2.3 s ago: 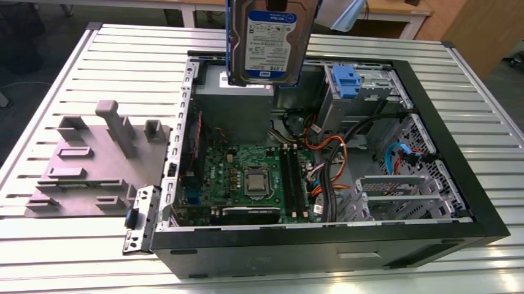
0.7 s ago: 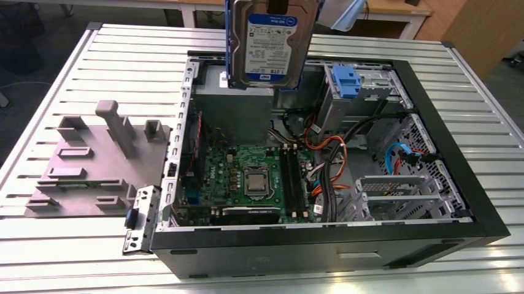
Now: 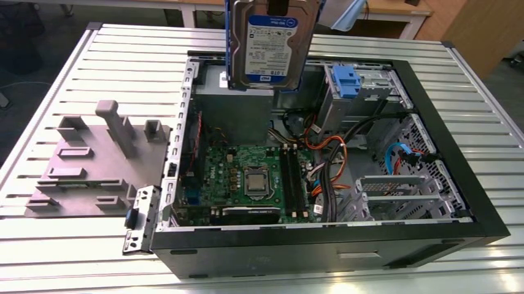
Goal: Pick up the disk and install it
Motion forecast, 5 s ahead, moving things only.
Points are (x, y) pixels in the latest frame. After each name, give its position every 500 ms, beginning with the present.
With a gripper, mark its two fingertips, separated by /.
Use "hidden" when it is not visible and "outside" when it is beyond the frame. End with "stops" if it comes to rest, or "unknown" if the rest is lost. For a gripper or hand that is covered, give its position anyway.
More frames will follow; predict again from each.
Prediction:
hard disk in blue caddy: (271, 39) (272, 40) (272, 41) (272, 41) (272, 42) (272, 44) (273, 45) (273, 47) (273, 49) stops
black robot gripper: (278, 16)/(277, 12) (278, 17)/(277, 13) (278, 17)/(277, 14) (278, 18)/(277, 14) (278, 19)/(277, 16) (279, 21)/(278, 17) (279, 22)/(278, 19) (279, 24)/(278, 20) (279, 26)/(278, 22) (280, 28)/(279, 24) (280, 30)/(279, 26)

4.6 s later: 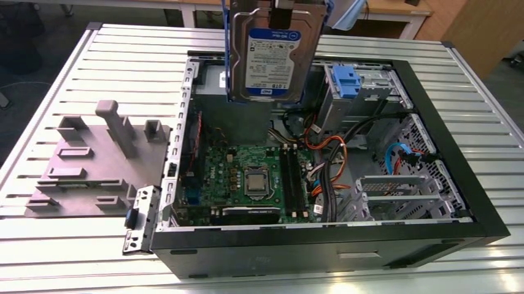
hard disk in blue caddy: (273, 51) (274, 53) (274, 55) (275, 57) (275, 59) (275, 61) (275, 63) (276, 66) (276, 70) (277, 74) (278, 78)
black robot gripper: (280, 29)/(279, 24) (280, 31)/(279, 27) (280, 33)/(279, 29) (281, 35)/(280, 31) (281, 38)/(280, 33) (281, 40)/(280, 35) (282, 42)/(281, 38) (282, 47)/(282, 42) (283, 51)/(282, 46) (284, 56)/(283, 50) (284, 60)/(283, 55)

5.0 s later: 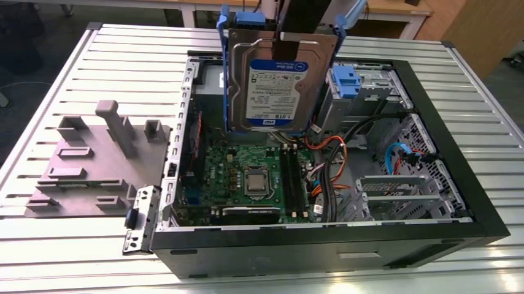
hard disk in blue caddy: (278, 78) (278, 81) (279, 84) (279, 86) (279, 89) (280, 91) (281, 94) (282, 97) (289, 99) (299, 101) (312, 102)
black robot gripper: (284, 60)/(283, 55) (285, 64)/(284, 57) (285, 67)/(285, 60) (286, 70)/(285, 63) (287, 73)/(286, 66) (287, 76)/(286, 69) (288, 80)/(287, 72) (289, 83)/(288, 76) (298, 86)/(297, 78) (309, 88)/(308, 80) (323, 89)/(321, 81)

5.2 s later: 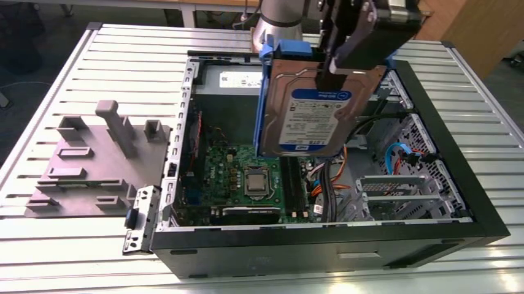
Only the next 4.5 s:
hard disk in blue caddy: (317, 103) (332, 104) (342, 105) (344, 105) (344, 105) (349, 105) (356, 105) (359, 105) stops
black robot gripper: (328, 90)/(327, 82) (344, 91)/(341, 83) (354, 92)/(352, 84) (356, 92)/(354, 84) (356, 92)/(354, 84) (361, 92)/(359, 84) (369, 92)/(367, 84) (372, 92)/(370, 84) stops

